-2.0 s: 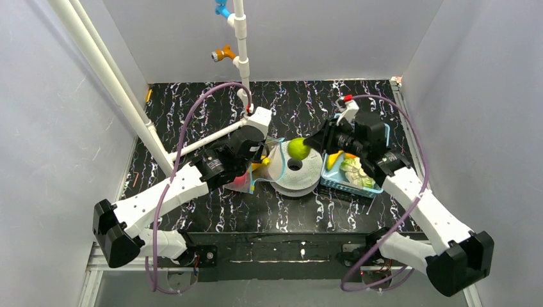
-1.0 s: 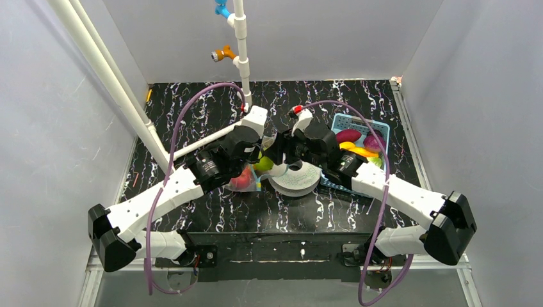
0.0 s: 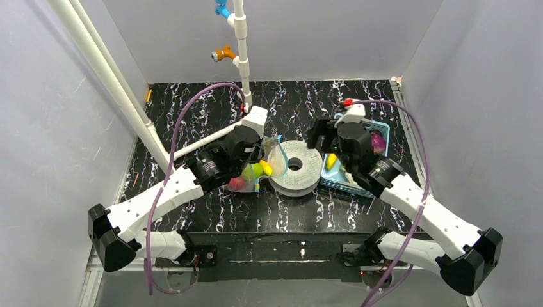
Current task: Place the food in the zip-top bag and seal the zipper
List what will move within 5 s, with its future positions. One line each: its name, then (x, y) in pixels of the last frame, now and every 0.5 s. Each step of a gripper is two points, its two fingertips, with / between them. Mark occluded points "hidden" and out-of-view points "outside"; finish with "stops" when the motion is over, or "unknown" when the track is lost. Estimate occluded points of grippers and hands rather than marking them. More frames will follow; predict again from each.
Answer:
purple onion: (374, 142) hidden hidden hidden hidden (288, 161) (278, 157) (267, 162) hidden (229, 194) (229, 194)
robot's right gripper: (309, 131)/(333, 132) (352, 133)/(379, 138) (362, 138)/(385, 137) (366, 144)/(387, 142) (360, 138)/(377, 138) (307, 152)/(323, 149) (275, 162)/(288, 156) (262, 159)/(276, 154) (262, 156)/(279, 148) (306, 121)/(329, 120) (330, 138)/(343, 147)

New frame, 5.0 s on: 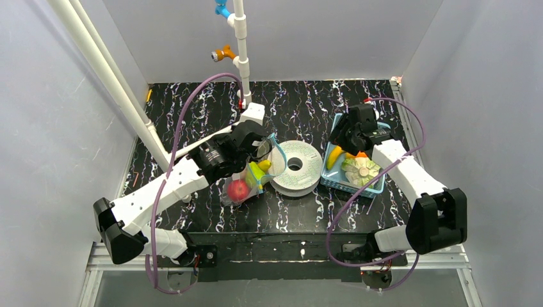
yellow banana: (337, 154) (336, 156) (336, 157) (336, 145) (316, 133) (288, 150) (277, 160) (269, 161) (264, 161) (243, 185) (242, 185)
robot's right gripper: (329, 138)/(343, 147) (330, 154)/(338, 160) (331, 158)/(336, 161) (333, 147)/(338, 150) (312, 139)/(316, 140) (294, 161)/(293, 160) (287, 179)/(285, 179) (273, 163)/(272, 166) (267, 159)/(267, 163) (266, 160)/(268, 167) (271, 147)/(278, 148)

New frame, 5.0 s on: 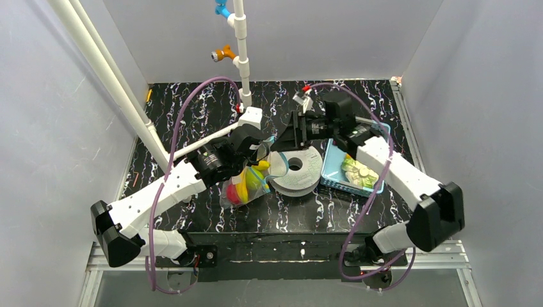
orange-yellow mango: (362, 154) (362, 154) (362, 154) (362, 154) (361, 154) (361, 147) (340, 141) (288, 149) (272, 155) (265, 165) (258, 181)
robot's right gripper: (271, 148)/(277, 149) (324, 124)/(344, 132) (348, 133)/(370, 145) (355, 144)/(375, 157) (353, 151)/(370, 161) (354, 142)/(370, 151) (337, 127)/(352, 134) (279, 149)/(289, 149) (264, 153)/(277, 151) (256, 163)/(270, 161) (254, 165)/(272, 162)

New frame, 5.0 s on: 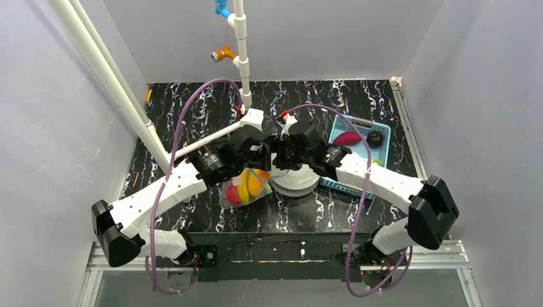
magenta sweet potato: (347, 138) (347, 138) (347, 138) (347, 138) (347, 138) (348, 139) (349, 140) (354, 134) (305, 132) (276, 152) (267, 161)
robot's right gripper: (254, 165)/(272, 162) (277, 137)/(299, 133) (334, 124)/(354, 135) (341, 128)/(357, 145) (346, 132)/(360, 149) (344, 133)/(357, 149) (347, 137)/(354, 144) (351, 129)/(359, 136) (302, 133)/(309, 134) (273, 156)/(280, 152) (264, 167)/(272, 163)

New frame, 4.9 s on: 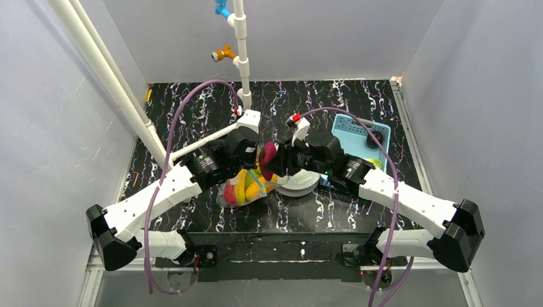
yellow banana: (239, 187) (238, 187) (238, 187) (238, 187) (238, 187) (239, 186) (242, 186) (257, 192) (258, 203) stops
orange-yellow mango: (260, 187) (259, 187) (260, 187) (259, 187) (258, 187) (257, 186) (257, 179) (255, 172) (266, 188) stops
magenta sweet potato: (268, 160) (265, 164) (260, 164) (254, 173) (254, 173) (253, 173) (250, 166) (236, 174) (243, 179) hidden hidden
red apple: (232, 193) (232, 193) (232, 193) (232, 193) (232, 193) (233, 193) (242, 193) (274, 195) (273, 208) stops
robot's left gripper: (254, 152)/(254, 152) (253, 152)/(253, 152) (253, 151)/(253, 151) (252, 151)/(252, 151) (253, 151)/(253, 151) (253, 151)/(253, 151) (231, 144)/(232, 144) (206, 150)/(233, 153) (240, 164)/(253, 186) (258, 178)/(259, 180) (259, 176)/(259, 176)
robot's right gripper: (265, 166)/(273, 161) (262, 171)/(270, 166) (254, 171)/(269, 164) (261, 173)/(275, 166) (263, 195)/(272, 187) (257, 190)/(262, 186) (255, 160)/(255, 160) (251, 164)/(251, 164) (260, 180)/(260, 180) (262, 182)/(262, 181) (263, 187)/(271, 172)

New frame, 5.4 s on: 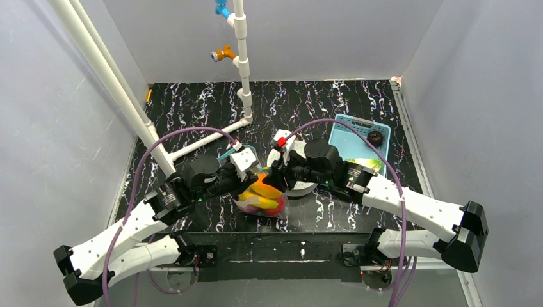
clear zip-top bag: (257, 186) (258, 188) (258, 189) (257, 191) (257, 193) (257, 193) (257, 193) (257, 193) (259, 190) (267, 189) (275, 188)
purple onion: (252, 206) (256, 207) (258, 209) (259, 210) (260, 211) (260, 212) (260, 212) (260, 211) (263, 209) (268, 210) (273, 211)
yellow banana: (259, 201) (262, 200) (264, 201) (265, 203) (266, 204) (266, 205) (266, 205) (266, 205) (268, 202) (273, 200) (277, 199)
orange-yellow mango: (266, 187) (267, 184) (268, 185) (268, 187) (268, 189) (269, 190) (269, 191) (270, 190) (272, 186) (278, 185) (284, 185)
magenta sweet potato: hidden hidden hidden (242, 191) (242, 191) (241, 190) (241, 190) (242, 189) (244, 188) (251, 187) (260, 187)
red apple: (274, 204) (279, 201) (282, 201) (283, 203) (283, 204) (283, 205) (283, 205) (283, 205) (285, 201) (289, 202) (293, 204)
robot's left gripper: (259, 177)/(259, 177) (259, 175)/(259, 175) (249, 150)/(265, 170) (258, 156)/(267, 171) (263, 171)/(263, 171) (263, 171)/(263, 173) (270, 170)/(272, 174) (271, 172)/(272, 173) (268, 167)/(268, 167) (264, 168)/(264, 168) (255, 171)/(255, 172)
robot's right gripper: (262, 181)/(267, 172) (263, 171)/(263, 171) (267, 175)/(267, 175) (269, 176)/(269, 176) (268, 179)/(269, 174) (266, 176)/(266, 176) (266, 176)/(266, 176) (267, 177)/(267, 177) (275, 166)/(275, 166) (294, 161)/(294, 161) (309, 161)/(309, 161)

